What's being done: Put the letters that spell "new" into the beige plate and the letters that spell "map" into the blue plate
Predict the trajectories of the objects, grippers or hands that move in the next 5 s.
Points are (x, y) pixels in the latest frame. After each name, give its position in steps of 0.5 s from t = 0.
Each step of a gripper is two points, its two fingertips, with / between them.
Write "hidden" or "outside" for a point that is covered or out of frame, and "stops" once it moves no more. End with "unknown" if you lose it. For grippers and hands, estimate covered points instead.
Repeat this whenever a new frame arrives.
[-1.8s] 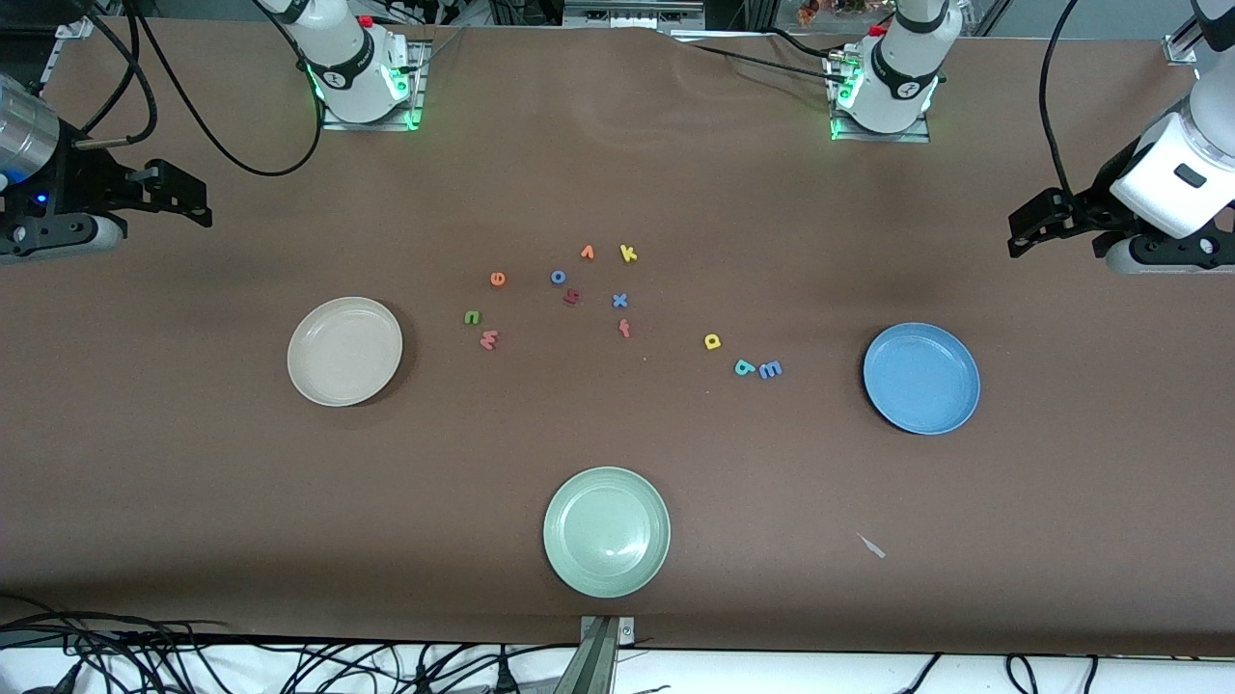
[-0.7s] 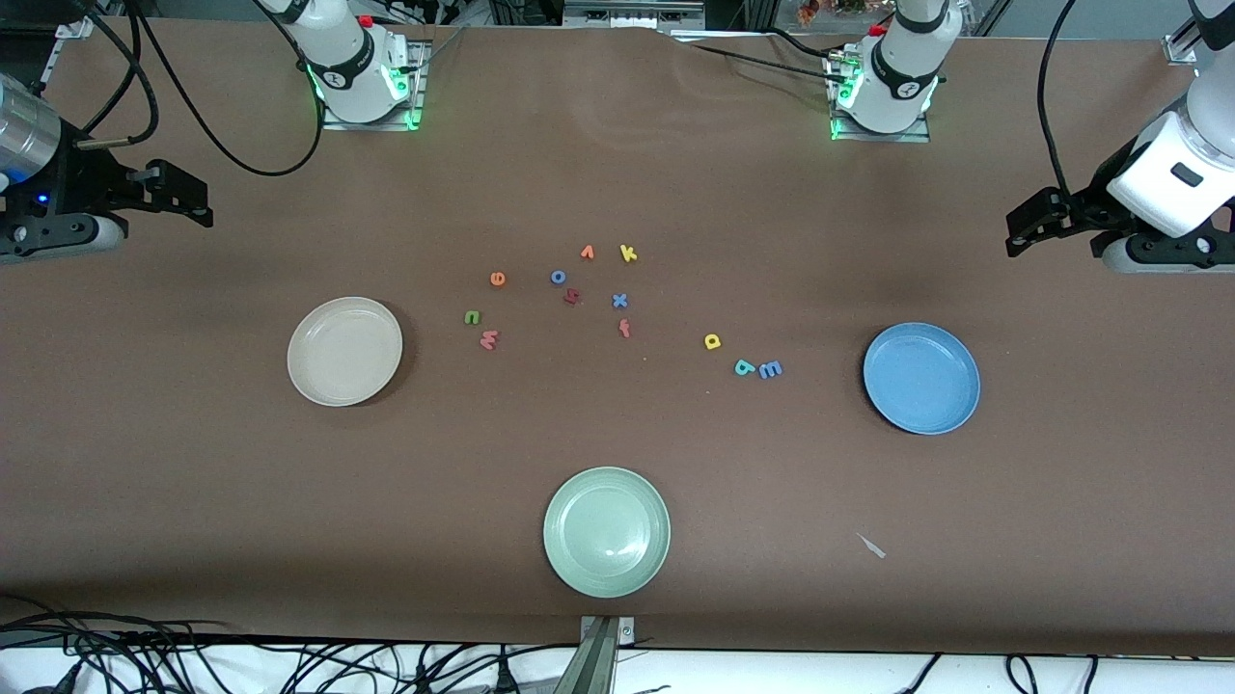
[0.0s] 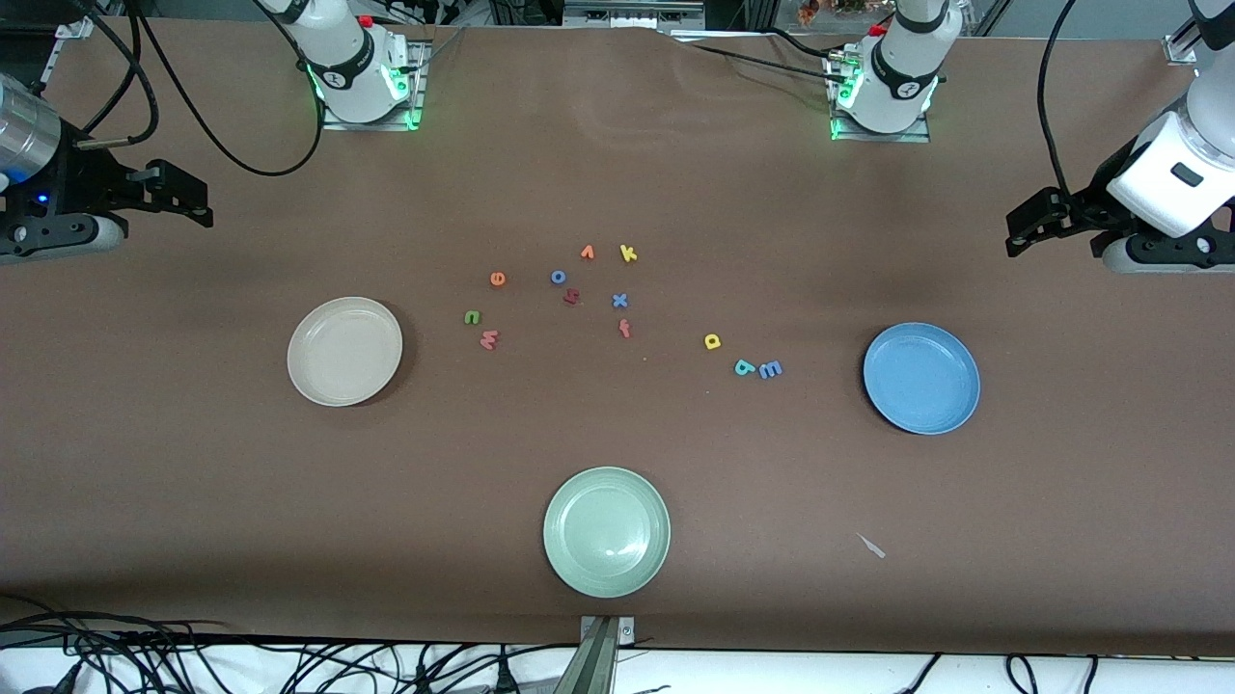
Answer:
robot's right gripper: (131, 230)/(207, 220) (131, 230)/(207, 220) (131, 230)/(207, 220) (131, 230)/(207, 220) (128, 231)/(205, 222) (120, 237)/(198, 228) (126, 239)/(203, 230) (175, 248)/(249, 234) (239, 269)/(310, 254) (334, 293)/(397, 282) (410, 305)/(466, 298)

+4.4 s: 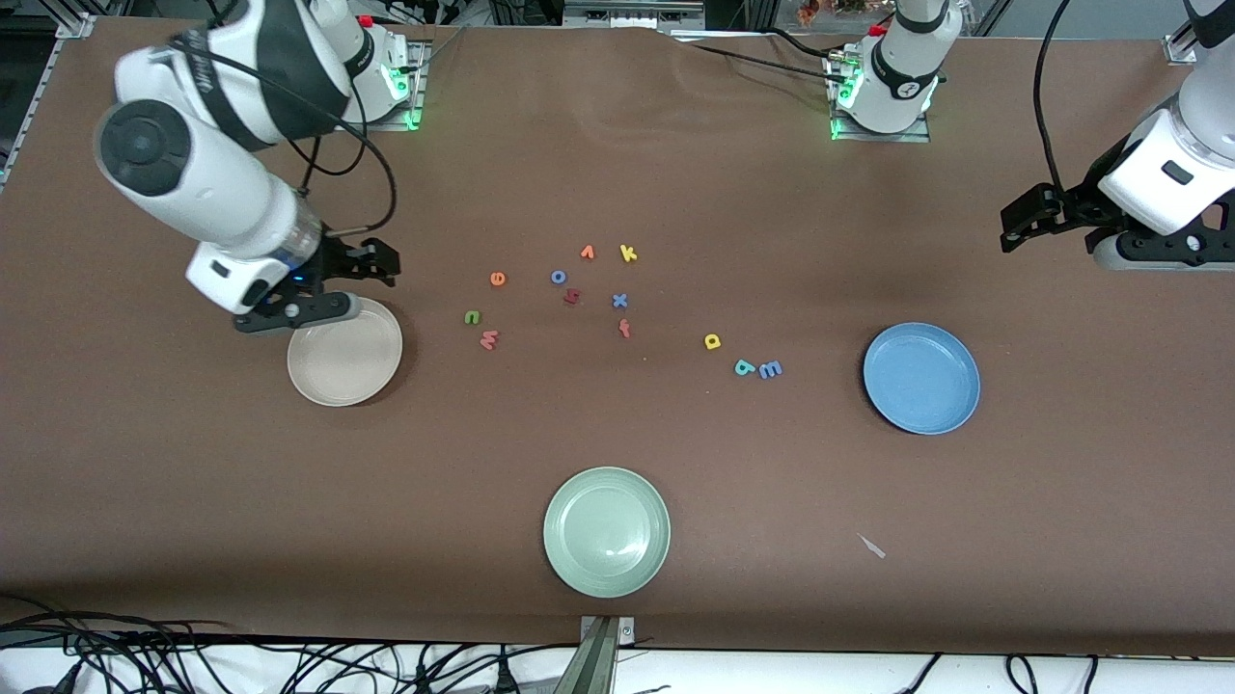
robot's right gripper: (323, 292)/(387, 281) (403, 304)/(460, 296) (433, 319)/(484, 312) (433, 322)/(483, 318) (437, 318)/(484, 314) (446, 316)/(485, 312) (454, 315)/(485, 312) (465, 316)/(479, 315) (413, 327)/(427, 324) (320, 334)/(341, 328) (368, 327)/(407, 320)

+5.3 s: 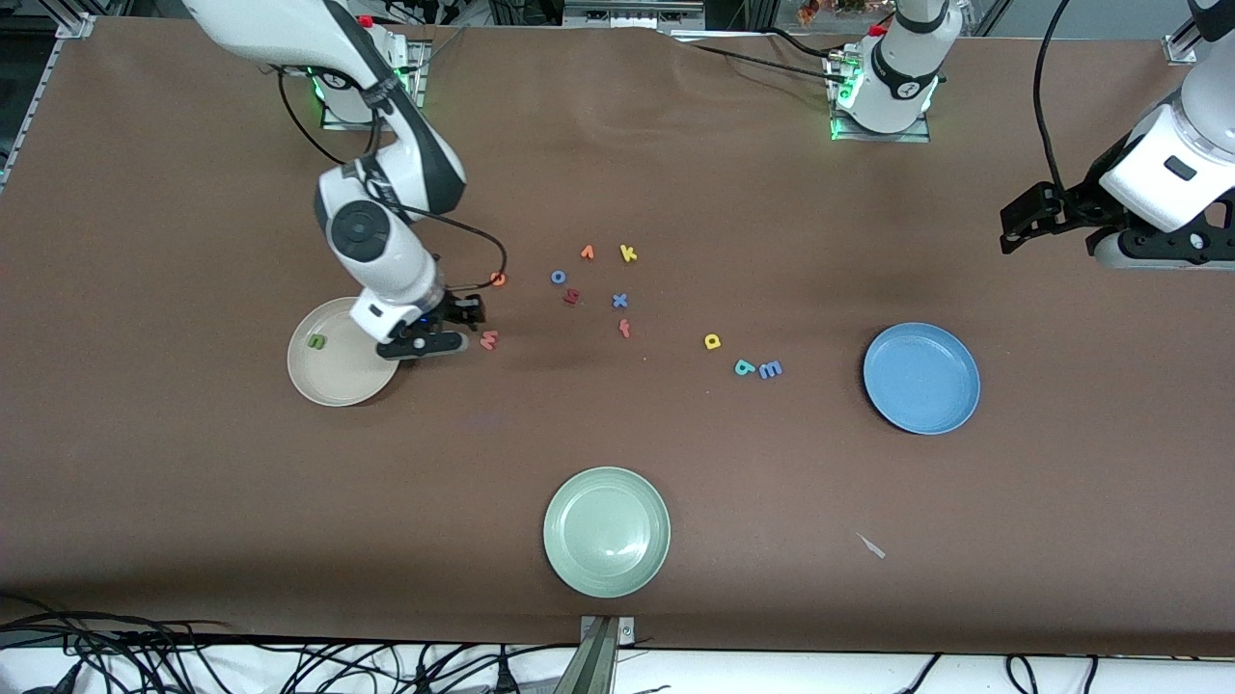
pink letter w: (488, 339) (488, 339) (488, 339) (468, 341) (382, 337) (354, 340) hidden hidden (361, 343) stops
robot's left gripper: (1006, 245)/(1084, 247) (1006, 246)/(1083, 247) (1005, 246)/(1083, 248) (1005, 246)/(1083, 248) (1005, 246)/(1083, 248) (1005, 246)/(1083, 248) (1005, 246)/(1083, 248) (1005, 246)/(1083, 248) (943, 270)/(1015, 276) (791, 315)/(846, 341) (774, 333)/(811, 375)
robot's right gripper: (432, 331)/(472, 327) (461, 341)/(498, 341) (474, 340)/(503, 341) (470, 342)/(484, 342) (352, 336)/(367, 333) (329, 333)/(358, 326) (332, 332)/(369, 325) (420, 304)/(457, 304) (474, 273)/(508, 277) stops

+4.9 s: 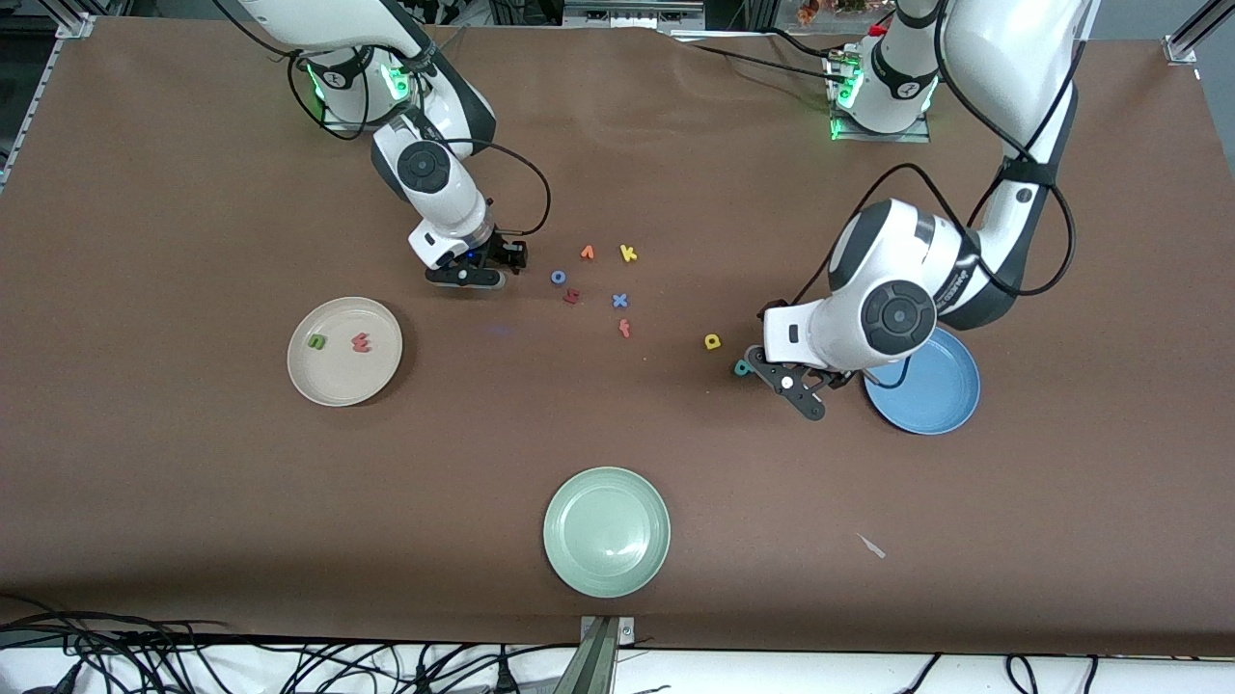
orange letter e: (498, 278) (498, 278) (498, 278) (498, 278) hidden hidden hidden (378, 328) stops
blue letter m: hidden hidden (770, 368) hidden hidden hidden hidden hidden hidden (897, 372) (897, 372)
robot's left gripper: (772, 328)/(813, 367) (763, 337)/(790, 381) (758, 339)/(779, 380) (758, 345)/(775, 379) (764, 361)/(771, 376) (791, 358)/(796, 371) (900, 359)/(907, 373) (901, 355)/(913, 378) (847, 339)/(884, 381) (777, 348)/(830, 364) (728, 370)/(779, 366)
robot's right gripper: (482, 269)/(514, 270) (488, 274)/(508, 274) (481, 282)/(503, 281) (483, 284)/(501, 284) (484, 287)/(499, 287) (416, 313)/(432, 311) (344, 331)/(363, 327) (315, 330)/(369, 320) (253, 279)/(319, 270) (155, 224)/(232, 218) (144, 217)/(222, 211)

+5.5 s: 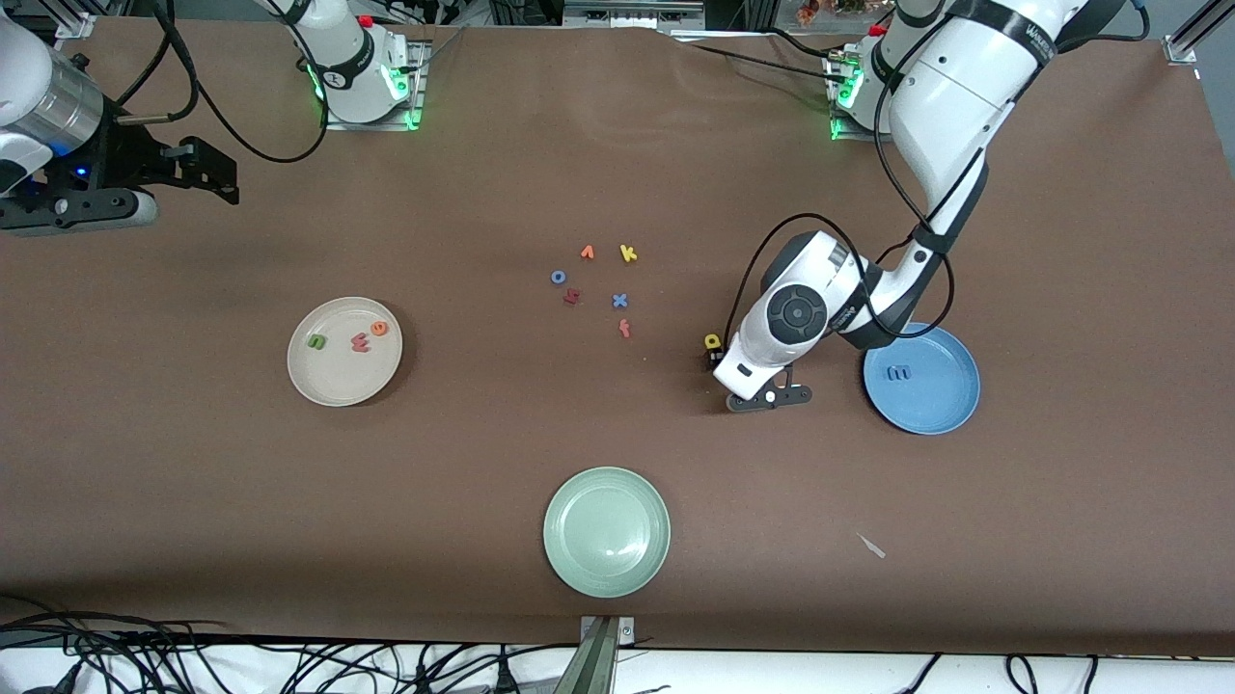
robot's left gripper: (719, 363)/(762, 358) (726, 368)/(754, 365) (734, 371)/(755, 369) (747, 374)/(767, 373) (829, 365)/(851, 367) (895, 356)/(924, 363) (835, 348)/(888, 360) (723, 341)/(774, 338) (689, 340)/(734, 334) (698, 341)/(728, 337) (727, 345)/(742, 343)
robot's right gripper: (156, 204)/(233, 197) (154, 213)/(231, 207) (138, 217)/(217, 211) (121, 223)/(200, 220) (116, 236)/(196, 233) stops

